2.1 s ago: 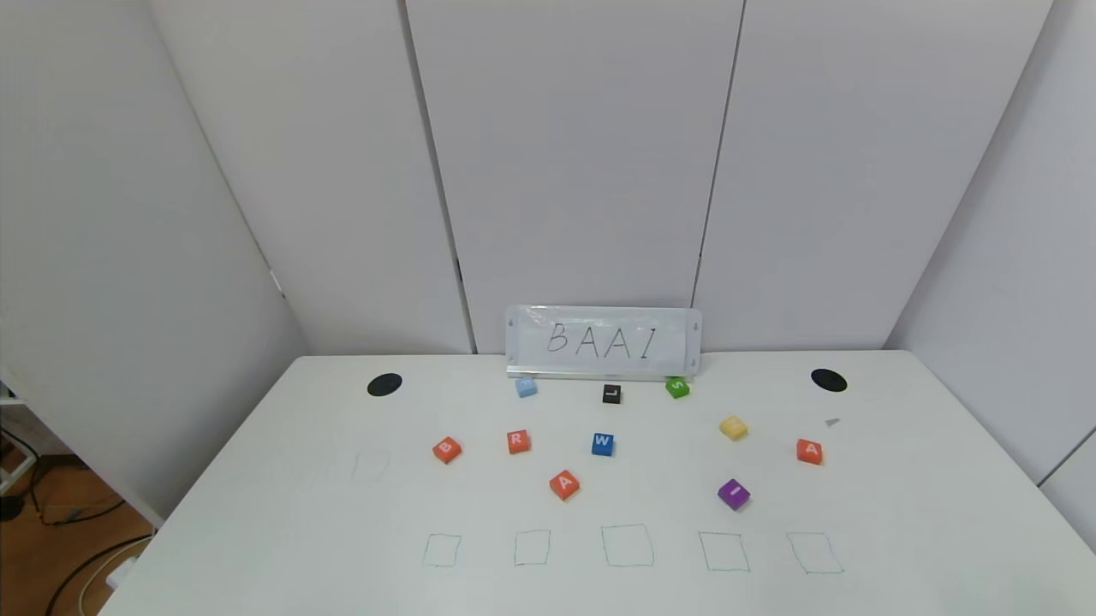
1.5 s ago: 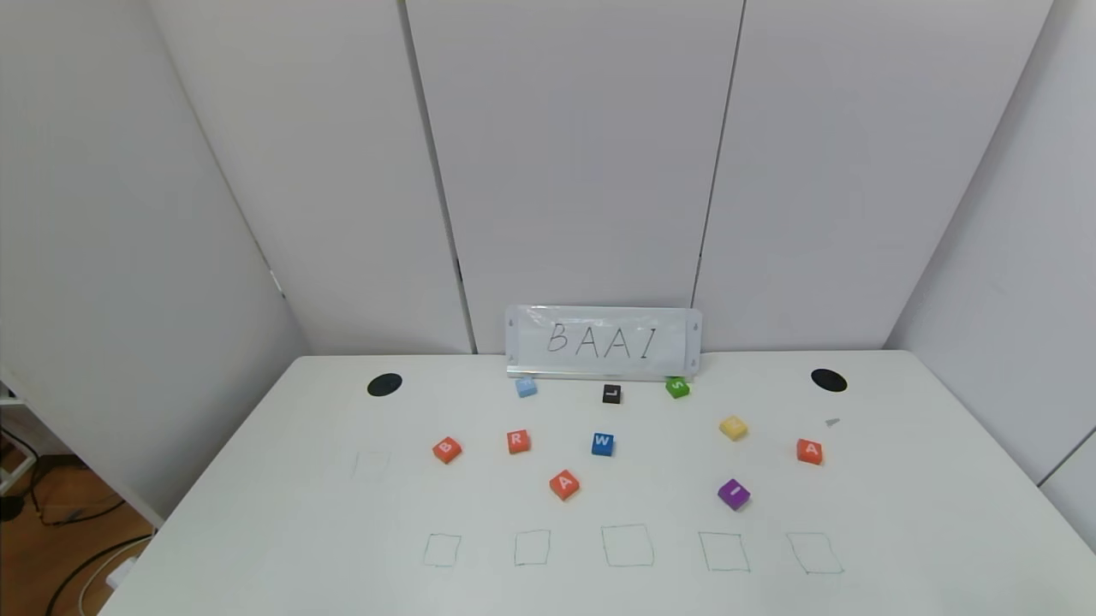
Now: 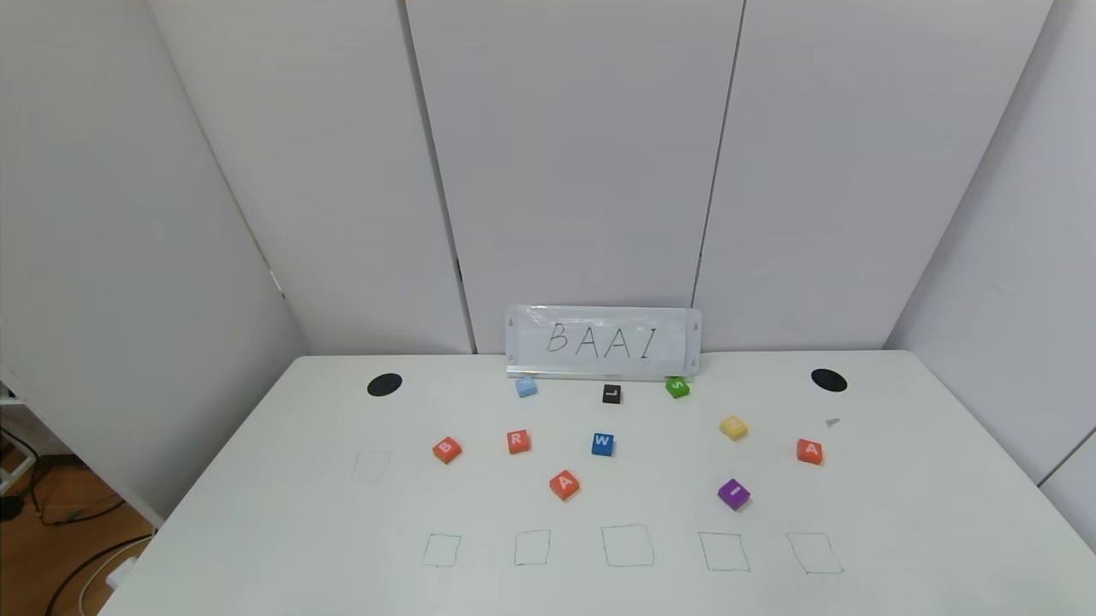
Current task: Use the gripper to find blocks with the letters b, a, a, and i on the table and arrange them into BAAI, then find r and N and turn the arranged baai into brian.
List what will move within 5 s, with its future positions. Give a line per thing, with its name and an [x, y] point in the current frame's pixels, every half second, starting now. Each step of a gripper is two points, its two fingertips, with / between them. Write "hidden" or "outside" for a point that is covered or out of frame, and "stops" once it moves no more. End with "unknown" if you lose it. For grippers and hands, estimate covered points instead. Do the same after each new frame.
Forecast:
robot's left gripper: outside outside outside/[27, 537] [16, 435]/[154, 445] [143, 441]/[261, 442] [208, 447]/[311, 443] [210, 475]/[319, 459] [236, 451]/[345, 416] [288, 429]/[385, 377] [360, 419]/[436, 369] [384, 447]/[455, 406]
robot's right gripper: outside outside outside [1089, 390]/outside [959, 391]/[1067, 393] [907, 411]/[1005, 409] [907, 410]/[1005, 408] [908, 410]/[1006, 407] [925, 396]/[1026, 394] stops

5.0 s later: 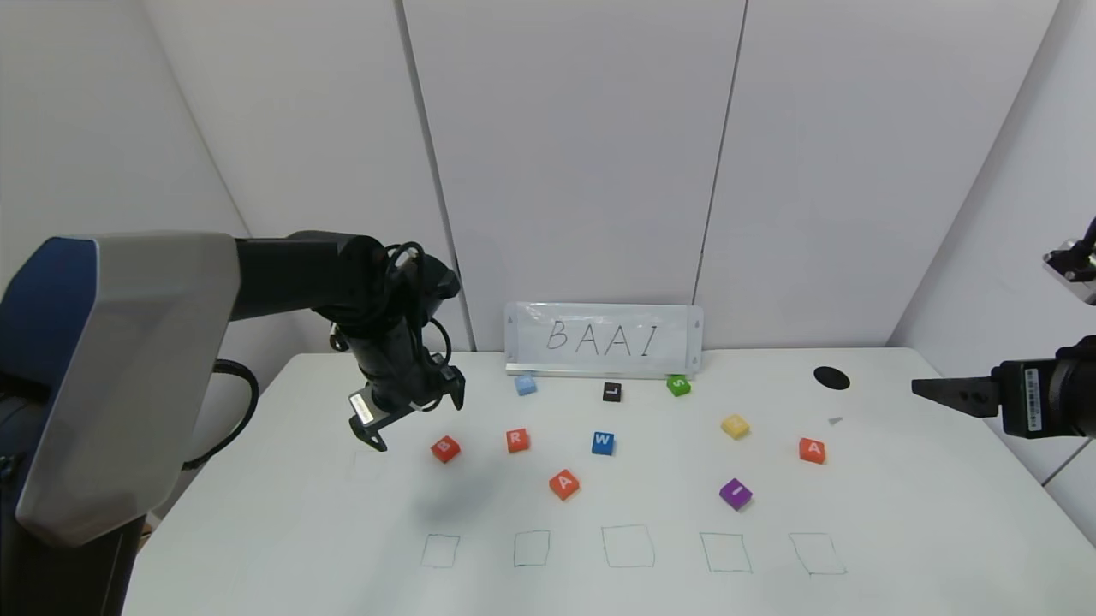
red B block: [447, 450] [447, 450] [447, 450] [447, 450] [447, 450] [444, 453] [444, 453] [445, 456] [447, 458] [439, 483] [430, 512]
robot's left gripper: [384, 447]/[455, 406] [402, 456]/[465, 415] [399, 469]/[461, 429] [407, 471]/[465, 429] [419, 462]/[455, 435] [434, 457]/[449, 446] [434, 458]/[449, 447] [430, 447]/[448, 438] [433, 459]/[453, 453] [428, 481]/[449, 480] [414, 514]/[436, 513]

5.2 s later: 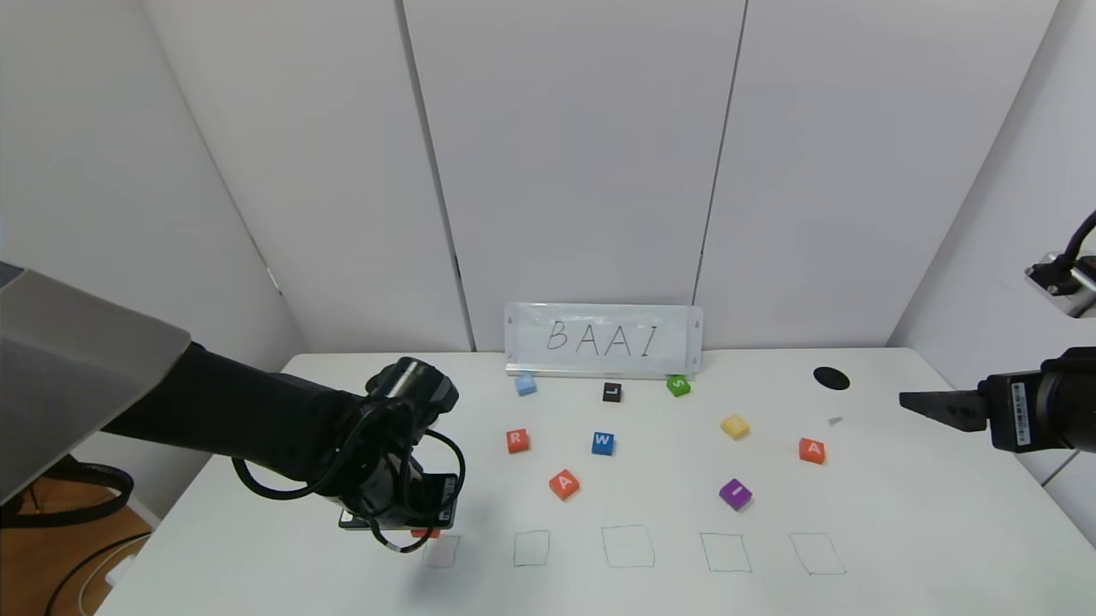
red B block: [426, 524] [437, 538] [437, 553] stops
robot's left gripper: [414, 525]/[436, 524] [427, 538]/[448, 537] [424, 556]/[445, 556] [417, 559]/[453, 559] [412, 549]/[474, 549] [406, 532]/[479, 528] [399, 513]/[481, 497] [434, 493]/[515, 472] [459, 503]/[540, 475] [497, 504]/[571, 463] [515, 494]/[585, 458]

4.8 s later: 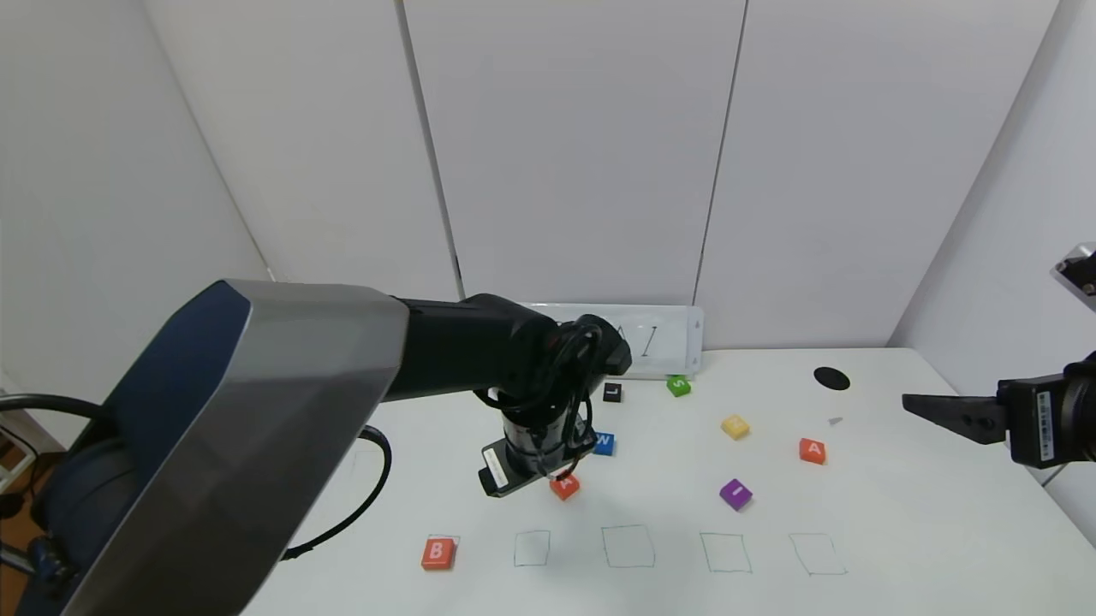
red A block: [565, 484] [565, 484] [565, 484] [565, 484] [565, 484] [564, 485] [561, 488] [558, 490] [549, 481] [546, 470] [545, 485]
robot's left gripper: [506, 494]/[578, 457] [521, 499]/[586, 459] [530, 489]/[588, 447] [527, 500]/[584, 458] [523, 504]/[580, 463] [523, 511]/[580, 470] [540, 502]/[567, 483] [546, 498]/[562, 487] [538, 487]/[556, 478] [536, 471]/[556, 467] [532, 488]/[553, 487]
robot's right gripper: [921, 409]/[1020, 396] [920, 411]/[1018, 398] [902, 425]/[997, 409] [895, 431]/[989, 414] stops

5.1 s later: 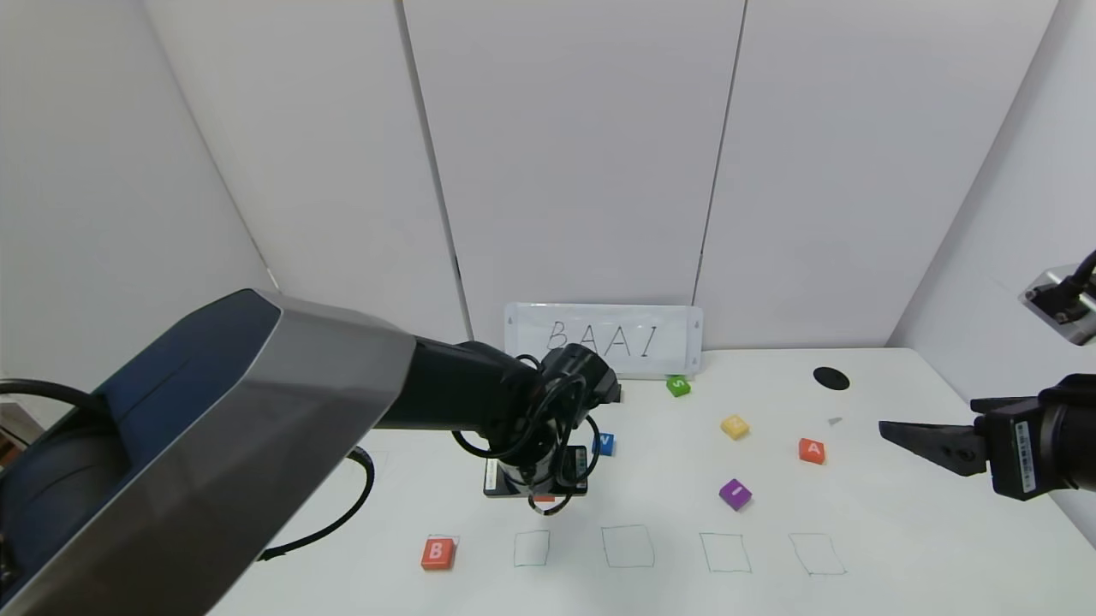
robot's left gripper: [533, 489]/[554, 488] [515, 519]/[537, 520] [510, 545]/[533, 546] [516, 549]/[538, 550] [531, 552]/[553, 551] [532, 559]/[553, 558] [530, 559]/[552, 558] [518, 547]/[540, 546] stops

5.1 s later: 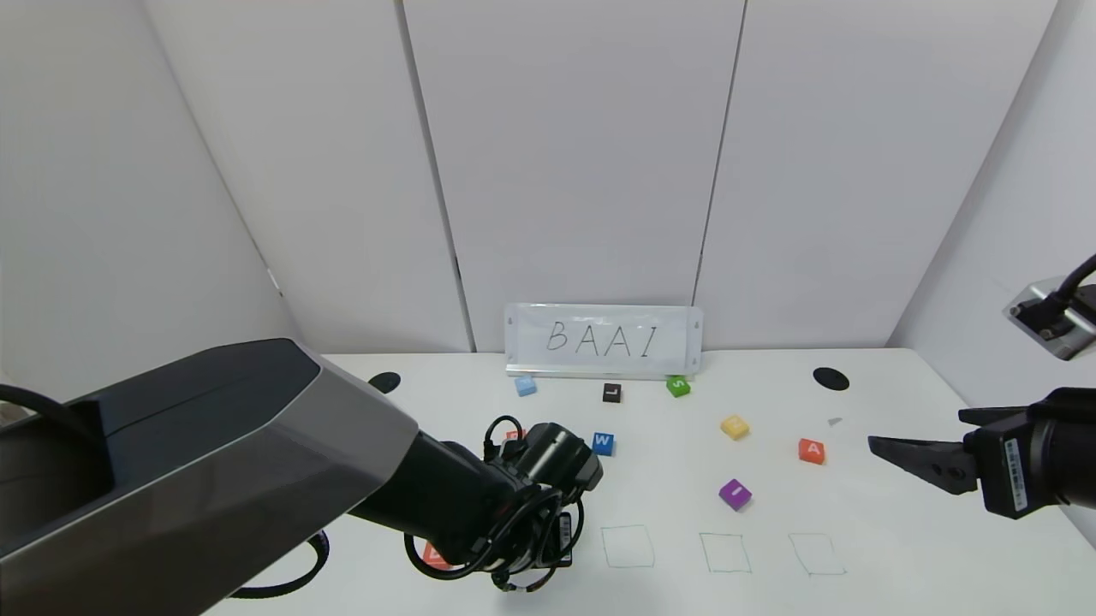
robot's left gripper: [519, 550]/[540, 549] [519, 550]/[540, 548] [511, 552]/[555, 550] [503, 538]/[568, 534] [489, 487]/[566, 488] [424, 436]/[508, 450] [368, 413]/[456, 432] [360, 408]/[449, 428] stops
robot's right gripper: [884, 452]/[976, 427] [884, 452]/[976, 427] [882, 455]/[974, 428] [882, 455]/[974, 428] [882, 458]/[978, 433] [864, 468]/[958, 443] [863, 468]/[959, 448] [890, 474]/[991, 461] [885, 447]/[987, 451] [847, 434]/[944, 450] [819, 428]/[905, 447]

